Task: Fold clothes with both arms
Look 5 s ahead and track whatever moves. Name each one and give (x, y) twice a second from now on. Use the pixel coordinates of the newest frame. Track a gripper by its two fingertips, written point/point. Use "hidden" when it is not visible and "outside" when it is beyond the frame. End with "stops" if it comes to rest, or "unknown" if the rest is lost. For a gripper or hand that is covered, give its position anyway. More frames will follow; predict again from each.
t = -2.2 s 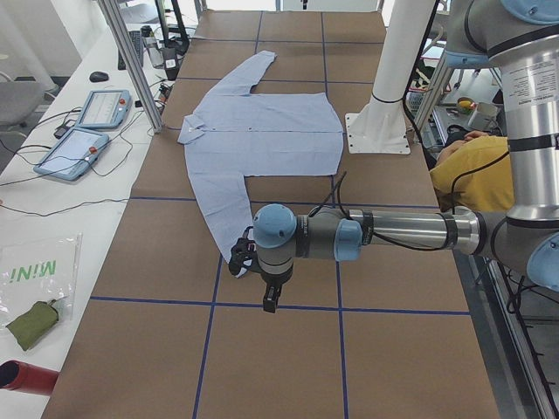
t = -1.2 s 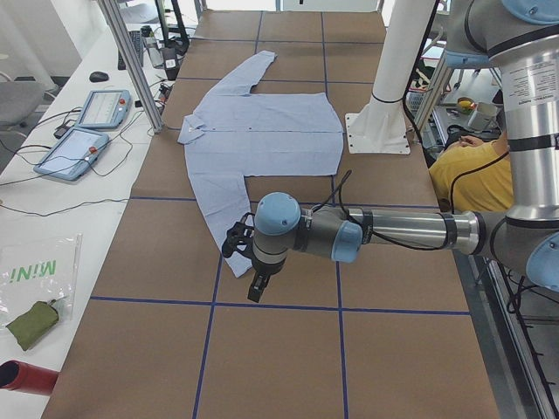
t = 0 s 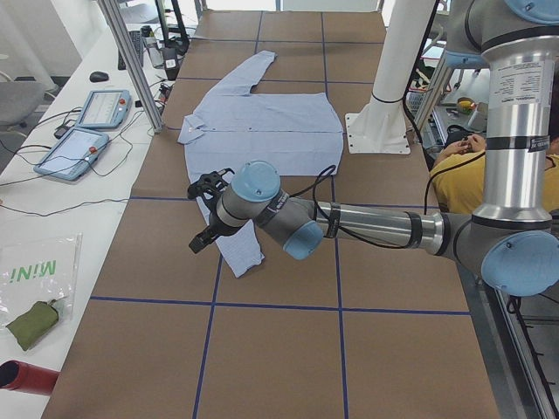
robot's right gripper: outside (266, 23)/(268, 17) (266, 43)/(269, 37) (267, 50)/(270, 46) (269, 52)/(272, 48) (271, 55)/(273, 51) (272, 56)/(274, 53) (272, 55)/(272, 55) (262, 52)/(262, 52) (236, 57)/(236, 57) (224, 84)/(224, 84)

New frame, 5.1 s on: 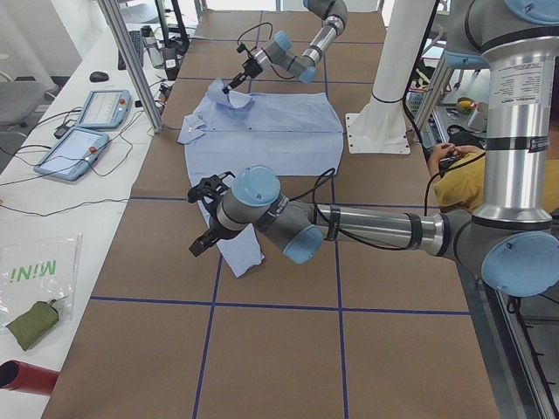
robot's left gripper: (198, 251)/(223, 232) (199, 252)/(224, 233) (199, 253)/(225, 234) (200, 255)/(225, 235) (198, 254)/(224, 237) (214, 257)/(235, 238) (234, 267)/(247, 243) (249, 265)/(255, 242) (255, 264)/(258, 247) (257, 265)/(260, 250) (257, 263)/(259, 254)
robot's right gripper: (223, 91)/(223, 91) (227, 117)/(227, 117) (238, 133)/(238, 133) (241, 139)/(243, 130) (228, 117)/(234, 105) (237, 72)/(240, 61) (247, 31)/(246, 21) (256, 7)/outside stops

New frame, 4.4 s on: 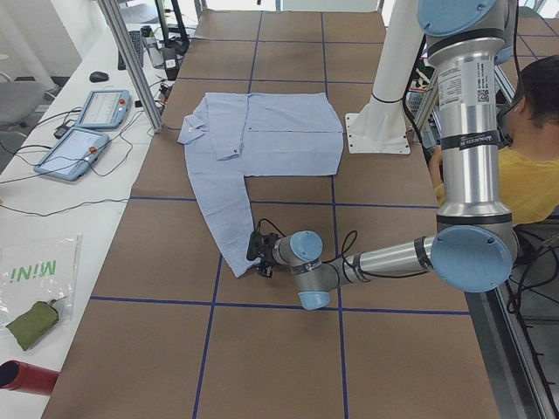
light blue shirt: (252, 150) (252, 150) (252, 150) (254, 148) (255, 145) (257, 142) (259, 139) stops
robot's left gripper: (256, 266)/(260, 250) (257, 264)/(259, 253) (258, 259)/(258, 258) (256, 241)/(257, 241) (242, 186)/(242, 186) (240, 125)/(240, 124) (247, 88)/(247, 88) (250, 90)/(250, 90) (257, 99)/(259, 92) (262, 108)/(267, 89) (272, 113)/(279, 95)
robot's right gripper: (259, 6)/outside (259, 6)/outside (259, 6)/outside (259, 6)/outside (259, 6)/outside (260, 6)/outside (260, 6)/outside (260, 6)/outside (260, 6)/outside (260, 7)/(259, 0) (269, 23)/(269, 18)

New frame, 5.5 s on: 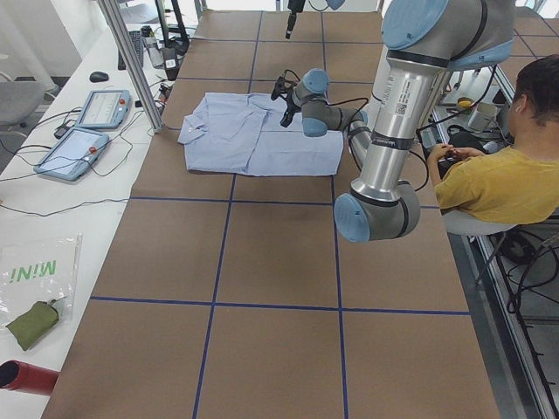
robot's left gripper: (284, 127)/(292, 108) (306, 152)/(310, 133) (321, 167)/(323, 150) (323, 172)/(324, 161) (325, 174)/(325, 164) (328, 175)/(328, 165) (329, 176)/(328, 166) (329, 174)/(328, 169) stops
robot's right gripper: (292, 45)/(293, 40) (309, 64)/(311, 58) (313, 68)/(314, 61) stops

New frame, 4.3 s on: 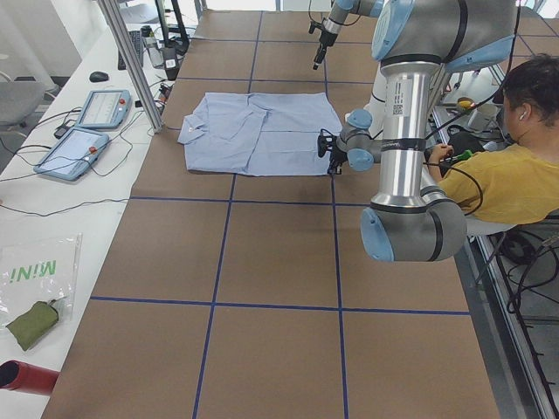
light blue shirt: (261, 135) (261, 135) (261, 135) (261, 135) (261, 135) (261, 135) (261, 134) (262, 134) (265, 127) (268, 123) (271, 125)
robot's left gripper: (329, 174)/(329, 172) (329, 173)/(329, 172) (329, 168)/(329, 168) (328, 166)/(328, 166) (326, 165)/(326, 165) (326, 164)/(326, 164) (326, 163)/(326, 162) (326, 162)/(326, 162) (327, 151)/(327, 151) (342, 117)/(342, 117) (325, 113)/(325, 113)
robot's right gripper: (314, 70)/(315, 63) (314, 70)/(315, 63) (315, 71)/(317, 65) (317, 77)/(319, 74) (319, 88)/(320, 84) (320, 93)/(321, 90) (321, 96)/(321, 92) (321, 95)/(322, 93) (323, 86)/(323, 86) (333, 55)/(333, 54) (321, 49)/(321, 49)

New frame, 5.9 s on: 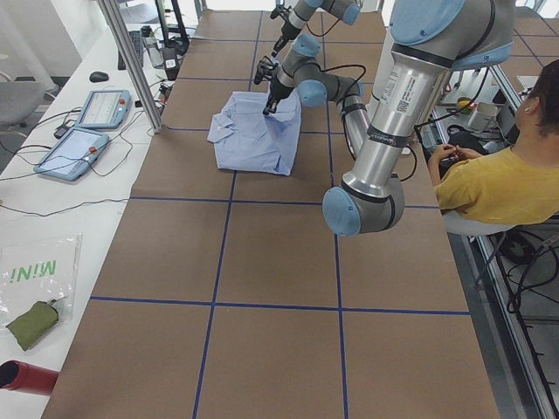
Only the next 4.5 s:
light blue shirt: (259, 130) (257, 130) (254, 130) (252, 130) (251, 130) stops
robot's left gripper: (256, 117)/(256, 117) (234, 140)/(234, 139) (222, 155)/(222, 155) (216, 155)/(217, 155) (213, 150)/(213, 150) (210, 146)/(210, 146) (210, 148)/(210, 148) (209, 154)/(212, 150) (210, 160)/(223, 146) (250, 169)/(260, 152)
robot's right gripper: (266, 57)/(266, 57) (250, 69)/(250, 69) (239, 84)/(239, 84) (235, 80)/(235, 80) (231, 80)/(231, 80) (227, 76)/(227, 76) (228, 75)/(228, 75) (229, 76)/(229, 75) (228, 76)/(234, 70) (229, 77)/(235, 70)

